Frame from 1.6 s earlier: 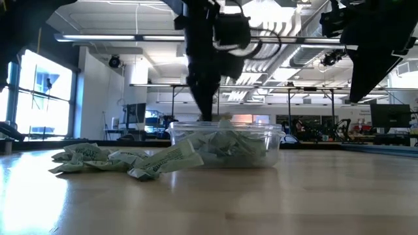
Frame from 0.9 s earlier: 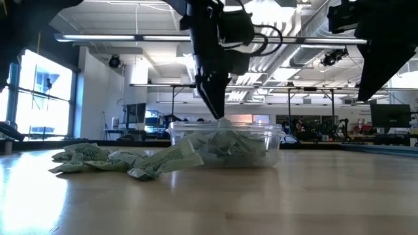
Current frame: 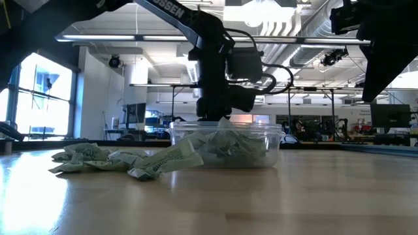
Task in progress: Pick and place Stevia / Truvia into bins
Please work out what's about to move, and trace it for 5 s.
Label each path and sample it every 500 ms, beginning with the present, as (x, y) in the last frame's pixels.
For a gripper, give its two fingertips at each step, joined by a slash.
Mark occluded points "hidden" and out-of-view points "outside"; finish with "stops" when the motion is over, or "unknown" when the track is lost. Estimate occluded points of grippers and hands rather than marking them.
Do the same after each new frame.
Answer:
green sweetener packet: hidden hidden (222, 106) (228, 103) (214, 126) (214, 129) stops
green sweetener packet: hidden hidden hidden hidden hidden hidden hidden hidden hidden (232, 96) (225, 125)
robot's left gripper: (217, 156)/(216, 157) (202, 155)/(202, 155) (210, 90)/(210, 90) (209, 129)/(210, 128) (219, 127)/(221, 125) (237, 109)/(237, 108) (248, 129)/(246, 129) (241, 155)/(239, 157) (219, 140)/(219, 140) (238, 101)/(238, 100) (236, 119)/(239, 116)
robot's right gripper: (367, 100)/(370, 97) (366, 99)/(370, 96) (364, 99)/(364, 95) (376, 97)/(374, 95) (379, 95)/(377, 93) (380, 96)/(378, 93) (373, 96)/(375, 93) (359, 99)/(363, 96) (361, 98)/(364, 95) (366, 97)/(366, 93) (377, 95)/(375, 92)

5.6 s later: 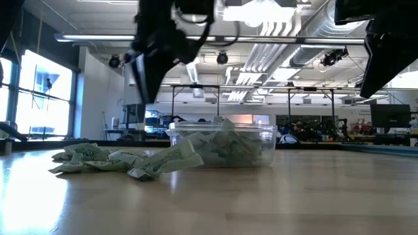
green sweetener packet: hidden hidden hidden hidden (142, 149) (183, 134) (215, 124) stops
green sweetener packet: (67, 157) (67, 157) (67, 157) (67, 157) (67, 157) (67, 157) (67, 157) (67, 157) (67, 157) (62, 156) (100, 144)
robot's left gripper: (145, 104)/(151, 104) (103, 144)/(116, 147) (119, 138)/(136, 136) (114, 154)/(131, 154) (129, 159)/(129, 159) (201, 89)/(202, 89) (209, 141)/(211, 139) (193, 99)/(203, 81) (73, 124)/(74, 126) (65, 158)/(74, 160) (80, 157)/(80, 157)
robot's right gripper: (364, 95)/(363, 92) (348, 97)/(350, 94) (345, 101)/(348, 98) (341, 101)/(345, 98) (339, 97)/(341, 94) (413, 86)/(409, 89) (409, 82)/(402, 89) outside/(409, 69) (385, 99)/(379, 106) (361, 105)/(358, 111) (334, 101)/(334, 106)

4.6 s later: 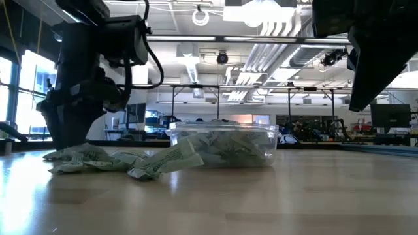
green sweetener packet: (61, 155) (110, 141) (221, 96) (215, 104) (210, 112) stops
green sweetener packet: (88, 153) (88, 153) (88, 153) (88, 153) (88, 153) (88, 153) (88, 153) (88, 153) (92, 152) (109, 151) (121, 149)
robot's left gripper: (64, 161)/(74, 162) (114, 144)/(115, 144) (225, 102)/(225, 102) (209, 143)/(209, 142) (197, 74)/(202, 64) (101, 115)/(106, 114) (80, 140)/(69, 141) (82, 141)/(82, 140) (74, 156)/(83, 156) (112, 148)/(121, 151) (113, 144)/(126, 144)
robot's right gripper: (357, 106)/(355, 111) (320, 80)/(321, 87) (362, 84)/(359, 88) (395, 83)/(389, 86) (385, 79)/(379, 83) (347, 85)/(345, 87) (336, 92)/(335, 93) (331, 90)/(331, 92) (329, 90)/(330, 91) stops

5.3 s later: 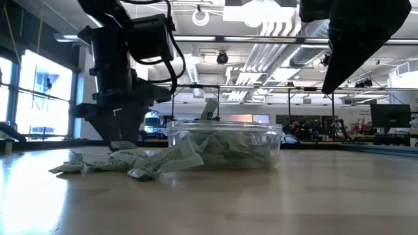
green sweetener packet: (208, 114) (208, 114) (208, 114) (208, 113) (205, 122) (204, 129) stops
green sweetener packet: (123, 148) (138, 136) (164, 112) (221, 71) (234, 117) (237, 125) stops
green sweetener packet: hidden hidden hidden (170, 148) (170, 148) (170, 148) (170, 148) (170, 148) (170, 148) (172, 144) (176, 136)
robot's left gripper: (119, 156)/(133, 154) (123, 160)/(125, 160) (169, 115)/(169, 115) (230, 77)/(230, 77) (236, 139)/(238, 138) (249, 106)/(259, 95) (241, 93)/(253, 78) (200, 83)/(209, 75) (172, 125)/(173, 125) (174, 145)/(173, 145) (178, 151)/(178, 151)
robot's right gripper: (326, 92)/(326, 92) (329, 93)/(330, 93) (311, 71)/(316, 72) (340, 62)/(343, 64) (362, 54)/(362, 59) (363, 57)/(362, 60) (339, 48)/(341, 49) (335, 36)/(337, 39) (327, 45)/(331, 47) (319, 54)/(324, 56) (319, 57)/(325, 59)

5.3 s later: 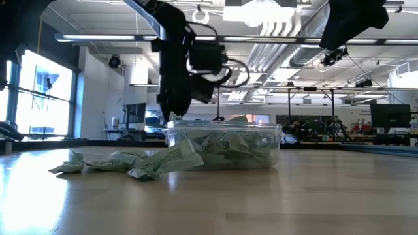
green sweetener packet: (178, 132) (227, 105) (248, 117) (248, 123) stops
green sweetener packet: (128, 158) (128, 158) (128, 158) (130, 158) (130, 157) (123, 146) (151, 117) (228, 96) (240, 120) stops
green sweetener packet: (106, 165) (106, 165) (106, 165) (110, 164) (112, 163) (92, 161) (89, 163) (89, 163) (89, 163) (89, 163) (83, 158)
green sweetener packet: (68, 164) (68, 164) (68, 164) (68, 164) (68, 164) (66, 164) (55, 162) stops
robot's left gripper: (176, 142)/(176, 141) (218, 101)/(218, 101) (209, 121)/(215, 114) (139, 130)/(144, 128) (140, 162)/(151, 162) (119, 160)/(120, 162) (145, 107)/(145, 107) (230, 96)/(231, 94) (150, 90)/(152, 79) (98, 127)/(116, 125) (83, 158)/(110, 156)
robot's right gripper: (322, 48)/(328, 52) (342, 35)/(345, 41) (354, 32)/(355, 39) (361, 34)/(360, 40) (364, 38)/(364, 43) (364, 39)/(364, 43) (354, 43)/(356, 47) (360, 44)/(361, 48) (360, 42)/(361, 47) (355, 42)/(356, 46) (356, 43)/(356, 46)

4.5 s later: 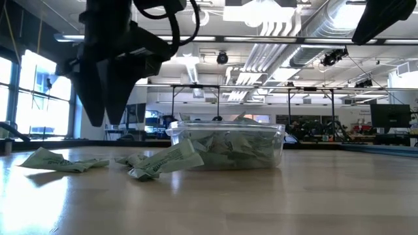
green sweetener packet: (251, 123) (251, 123) (251, 123) (251, 123) (255, 123) (260, 123) (265, 127) (265, 127) (264, 124) (263, 120) (261, 116)
green sweetener packet: (240, 120) (240, 120) (240, 120) (240, 120) (229, 117) (229, 122) (238, 131) (238, 131) (236, 131) (232, 131) (229, 131)
green sweetener packet: (89, 163) (83, 158) (96, 149) (195, 74) (199, 124) (208, 123) (210, 120) (210, 121) (207, 122) (203, 123) (198, 125)
robot's left gripper: (98, 127)/(116, 125) (83, 158)/(110, 156) (75, 170)/(78, 170) (202, 82)/(202, 82) (211, 147)/(212, 146) (232, 98)/(235, 94) (237, 140)/(241, 139) (242, 89)/(245, 85) (222, 145)/(224, 142) (242, 81)/(244, 75) (168, 114)/(173, 112)
robot's right gripper: (355, 42)/(356, 46) (356, 43)/(356, 46) (355, 43)/(355, 46) (356, 44)/(357, 47) (363, 46)/(364, 49) (364, 48)/(366, 51) (371, 57)/(371, 59) (369, 54)/(369, 57) (373, 56)/(373, 58) (369, 55)/(369, 57) (368, 55)/(368, 57)

